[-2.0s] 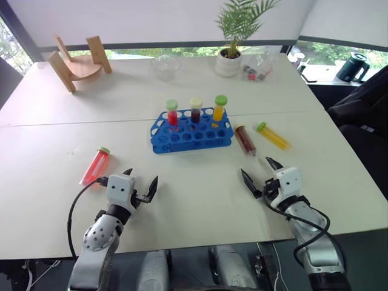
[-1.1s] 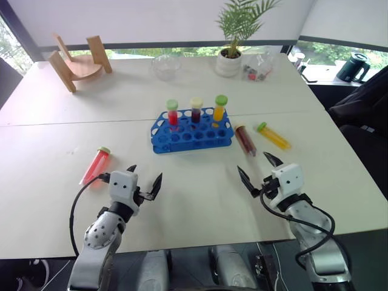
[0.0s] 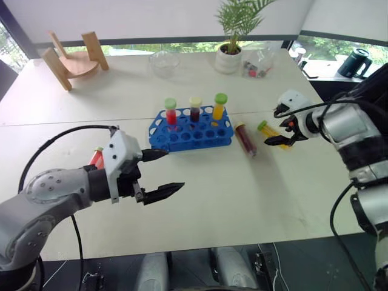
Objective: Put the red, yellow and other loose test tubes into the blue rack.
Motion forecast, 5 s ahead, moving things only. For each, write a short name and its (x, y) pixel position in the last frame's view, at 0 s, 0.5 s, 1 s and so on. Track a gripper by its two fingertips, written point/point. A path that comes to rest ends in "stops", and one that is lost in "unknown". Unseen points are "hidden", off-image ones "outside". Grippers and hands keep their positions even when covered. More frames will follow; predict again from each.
yellow test tube with green cap: (274, 135) (273, 134) (274, 125) (233, 93) (224, 107) (220, 114) (219, 120) (219, 124) stops
brown test tube with cream cap: (246, 139) (244, 139) (242, 138) (245, 138) hidden hidden (241, 138) (242, 137) (244, 136) (246, 135) (227, 128)
red test tube with green cap: (92, 167) (90, 168) (88, 170) (90, 167) (87, 169) stops
left gripper: (169, 153)/(185, 183) (163, 144)/(179, 174) (156, 138)/(172, 165) (148, 133)/(162, 159) (146, 132)/(161, 159) (146, 132)/(160, 160) (147, 133)/(161, 161) (150, 134)/(164, 161) (152, 135)/(167, 162) (155, 136)/(170, 162) (150, 135)/(163, 162)
right gripper: (264, 142)/(273, 116) (258, 142)/(268, 112) (267, 129)/(276, 120) (225, 91)/(241, 92) (217, 104)/(232, 104) (212, 112)/(227, 111) (216, 123)/(234, 116) (225, 133)/(244, 116) (231, 135)/(241, 113) (237, 137)/(238, 110) (218, 129)/(225, 110)

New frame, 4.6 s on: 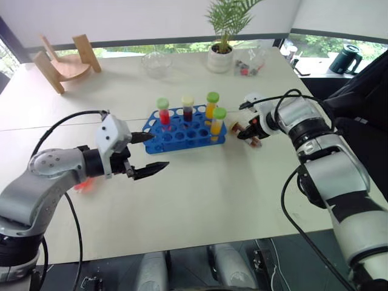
yellow test tube with green cap: (216, 124) (218, 124) (219, 124) (219, 124) (219, 124) (219, 124) (221, 124) (222, 125) (226, 125) stops
brown test tube with cream cap: (246, 135) (222, 126) (198, 118) (194, 120) (196, 126) (193, 128) (195, 128) (196, 128) (200, 128) (204, 127) (203, 127)
red test tube with green cap: (85, 172) (85, 171) (85, 170) (86, 170) (86, 170) (87, 169) (89, 168) (94, 165) (124, 144) (171, 113) (173, 119)
left gripper: (155, 136)/(170, 162) (149, 135)/(162, 162) (142, 134)/(154, 161) (140, 134)/(152, 162) (139, 135)/(152, 162) (112, 130)/(130, 149) (105, 149)/(112, 154) (105, 150)/(114, 157) (126, 130)/(136, 134) (164, 99)/(179, 101) (156, 109)/(171, 118)
right gripper: (237, 137)/(239, 109) (213, 127)/(222, 110) (190, 116)/(204, 111) (183, 117)/(201, 114) (181, 121)/(203, 118) (194, 157)/(209, 134) (200, 162)/(206, 127) (201, 160)/(207, 124) (205, 155)/(214, 120) (205, 152)/(217, 121) (211, 152)/(224, 121)

